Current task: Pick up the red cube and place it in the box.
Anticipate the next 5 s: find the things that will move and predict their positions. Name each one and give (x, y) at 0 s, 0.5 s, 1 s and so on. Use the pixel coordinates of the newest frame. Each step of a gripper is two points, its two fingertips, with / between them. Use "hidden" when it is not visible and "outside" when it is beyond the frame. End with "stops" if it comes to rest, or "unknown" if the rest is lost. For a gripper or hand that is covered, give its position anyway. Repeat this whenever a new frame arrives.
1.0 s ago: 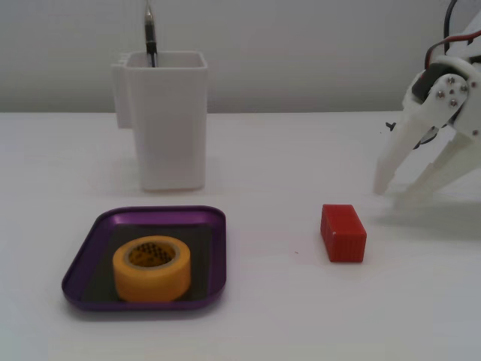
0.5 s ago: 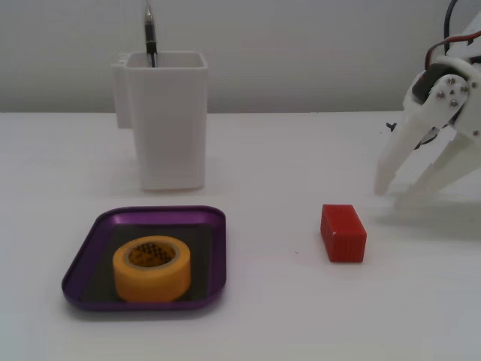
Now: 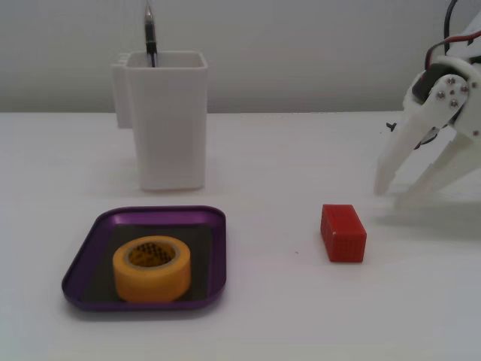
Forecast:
red block: (343, 233) (343, 233) (343, 233) (343, 233) (343, 233) (343, 233) (344, 231) (316, 211) (193, 164) (180, 207) (176, 213)
white robot gripper: (380, 193)/(397, 205) (381, 194)/(400, 207) (360, 171)/(377, 187) (339, 149)/(354, 168) (373, 174)/(417, 184) (307, 217)/(395, 231) (306, 236)/(385, 244) (290, 215)/(335, 221) (169, 169)/(206, 187) (159, 207)/(192, 226) (151, 184)/(196, 208)

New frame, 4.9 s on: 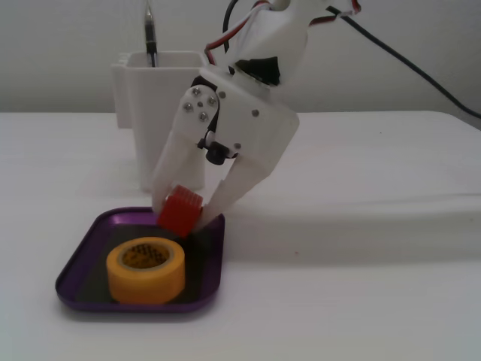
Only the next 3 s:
red block: (180, 211) (160, 221) stops
white robot gripper: (158, 212)/(192, 231) (125, 71)/(211, 117) outside (350, 89)/(397, 148) (384, 177)/(400, 196) (391, 195)/(401, 206) (392, 195)/(401, 206)

